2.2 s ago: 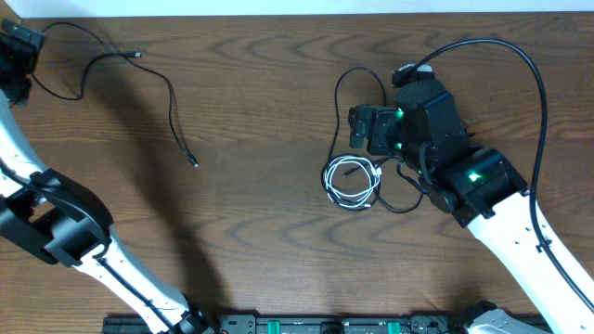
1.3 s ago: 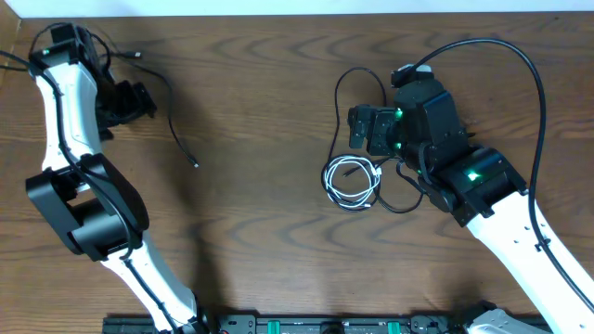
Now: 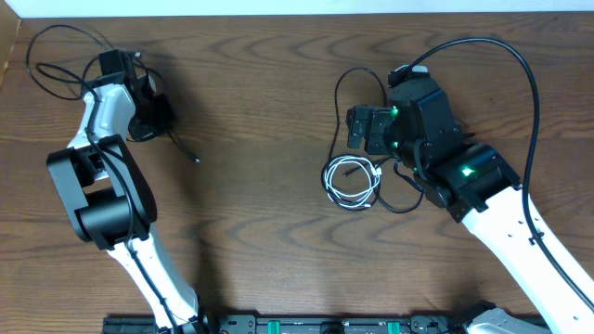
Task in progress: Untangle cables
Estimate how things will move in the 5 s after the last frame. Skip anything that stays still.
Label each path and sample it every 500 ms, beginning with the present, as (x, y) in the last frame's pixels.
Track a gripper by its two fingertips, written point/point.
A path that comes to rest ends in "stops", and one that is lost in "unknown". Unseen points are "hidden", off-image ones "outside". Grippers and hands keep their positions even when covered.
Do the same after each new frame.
long black cable: (379, 156) (379, 156) (379, 156) (379, 156) (379, 156) (379, 156) (379, 156) (379, 156) (379, 156) (379, 156) (386, 144)
robot's left gripper: (175, 121)/(176, 120) (134, 33)/(139, 31) (102, 59)/(138, 38) (62, 75)/(97, 47) (56, 112)/(86, 79) (145, 107)/(174, 76) (211, 124)/(252, 110) (223, 134)/(266, 125) stops
robot's right gripper: (350, 114)/(399, 116) (350, 116)/(399, 117) (348, 119)/(397, 120) (347, 122)/(396, 123) (347, 124)/(396, 125) (383, 128)/(432, 138) (431, 143)/(478, 164) (426, 125)/(462, 153) (428, 133)/(441, 149) (440, 130)/(449, 141) (444, 131)/(444, 131)

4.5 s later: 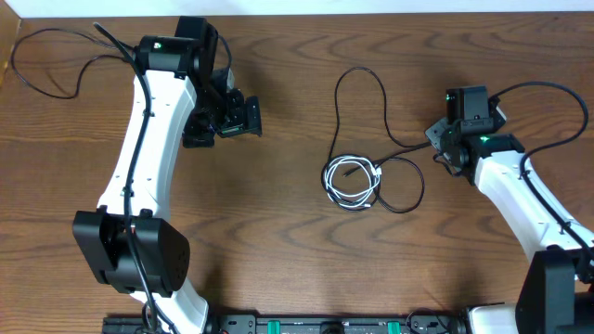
long black cable: (379, 156) (386, 144) (394, 133) (411, 117) (427, 112) (428, 127) (414, 134) (401, 141) (390, 147) (388, 147) (393, 134)
coiled white cable: (353, 182) (354, 181) (355, 180) (359, 182) (367, 186) (373, 190) (371, 190) (368, 190) stops
robot's left gripper: (223, 135)/(266, 126) (222, 135)/(265, 126) (224, 134)/(267, 125) (225, 134)/(268, 125) (226, 138)/(268, 128) (227, 138)/(269, 128) (274, 142)/(313, 138) (300, 167)/(341, 165) (316, 182)/(344, 180) (323, 183)/(354, 178) (342, 183)/(377, 177)
robot's right gripper: (440, 130)/(449, 141) (444, 131)/(444, 131) (442, 68)/(442, 68) (477, 39)/(477, 39) outside outside (464, 17)/(464, 17) (428, 47)/(428, 47) (409, 60)/(409, 60) (407, 64)/(407, 64) (400, 49)/(400, 49)

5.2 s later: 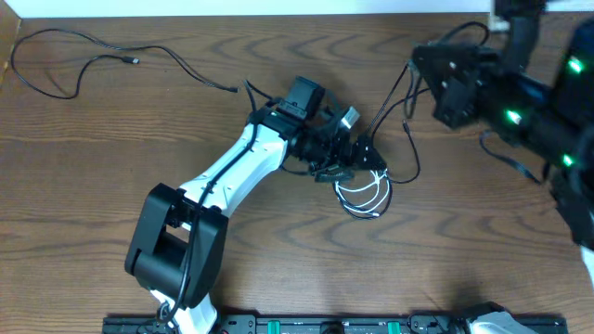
long black cable: (397, 125) (394, 121) (392, 127) (390, 135) (383, 145) (360, 159) (355, 156) (355, 155) (351, 153) (351, 153) (348, 135)
coiled white cable: (363, 189) (360, 188) (357, 188) (353, 188) (351, 189) (350, 189) (348, 190) stops
robot's left gripper: (362, 173)/(388, 165) (363, 158)/(380, 143) (323, 178)/(356, 159) (295, 183)/(333, 169) (297, 144)/(337, 137) (309, 148)/(346, 140) (313, 144)/(348, 136) (332, 131)/(361, 144) (344, 125)/(359, 136) (350, 128)/(351, 128) (328, 93)/(329, 93)
robot's right gripper: (416, 57)/(416, 57) (406, 60)/(406, 60) (417, 42)/(417, 42) (469, 37)/(469, 37) (423, 75)/(423, 75) (347, 105)/(347, 105) (326, 96)/(326, 96) (334, 84)/(334, 84) (322, 83)/(322, 83) (322, 82)/(322, 82) (393, 86)/(435, 102)

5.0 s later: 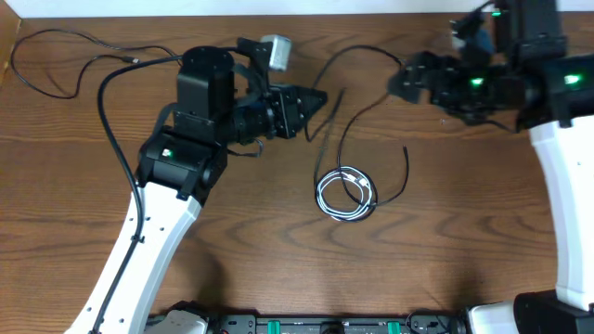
long black cable: (348, 135) (337, 119) (307, 119) (293, 119) (292, 119) (291, 119) (284, 124) (268, 114) (265, 132) (263, 154) (262, 162)
coiled white cable: (344, 193) (341, 195) (330, 194) (325, 193) (324, 193) (323, 193) (338, 194) (385, 142) (405, 121) (401, 161) (397, 183)
robot's left gripper: (328, 93)/(329, 93) (321, 22)/(322, 22) outside outside outside outside outside (170, 76)/(171, 74) (150, 114)/(152, 113) (157, 128)/(158, 127) (161, 131)/(163, 129)
robot's right gripper: (393, 86)/(435, 102) (392, 127)/(436, 128) (353, 151)/(394, 144) (319, 190)/(353, 189) (327, 200)/(350, 202) (340, 197)/(354, 199) (353, 199)/(353, 199) (418, 139)/(418, 139) (434, 108)/(434, 108) (443, 118)/(443, 118) (399, 161)/(440, 164)

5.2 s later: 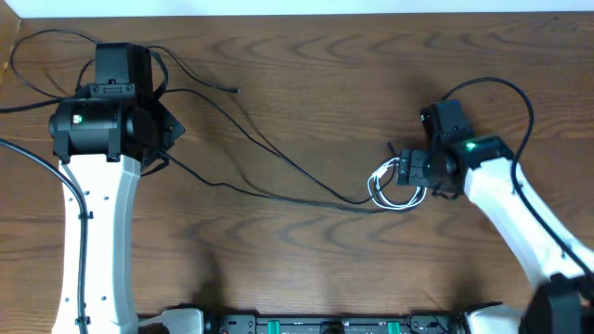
long black cable: (262, 162) (262, 162) (263, 162) (272, 159) (281, 156) (298, 157) (308, 158) (307, 161) (307, 164) (310, 165) (315, 165)
coiled white cable: (397, 183) (397, 183) (399, 177) (410, 147) (421, 117) (458, 101) (480, 114) (469, 114) (453, 117) (440, 133) (439, 146)
robot's left gripper: (161, 132)/(163, 131) (161, 133)/(163, 131) (161, 132)/(163, 131) (161, 132)/(163, 131) (162, 132)/(164, 131) (163, 132)/(165, 131) (153, 134)/(155, 133) (143, 142)/(156, 130) (184, 141)/(205, 123) (254, 151)/(279, 143) (280, 164)/(305, 160)
robot's right gripper: (403, 171)/(444, 177) (411, 170)/(426, 172) (420, 173)/(430, 174) (426, 174)/(426, 174) (447, 93)/(447, 93) (535, 2)/(535, 2) outside (525, 38)/(525, 38) (469, 54)/(469, 54) (454, 74)/(454, 74) (437, 101)/(492, 103)

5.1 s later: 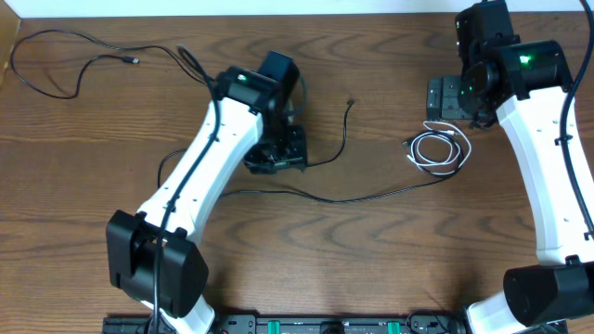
coiled white cable: (439, 148) (439, 148) (439, 148) (439, 148) (438, 147) (435, 139) (433, 122) (424, 100) (392, 76) (395, 86) (411, 105)
robot's left gripper: (286, 167)/(311, 164) (314, 177)/(339, 179) (285, 170)/(310, 166) (242, 166)/(265, 156) stops
robot's right gripper: (437, 109)/(494, 110) (453, 118)/(502, 131) (404, 162)/(445, 173) (380, 179)/(415, 193) (388, 182)/(409, 193) (403, 183)/(403, 183) (393, 144)/(393, 144) (440, 91)/(440, 91) (412, 68)/(412, 68) (413, 110)/(413, 110) (410, 100)/(410, 100)

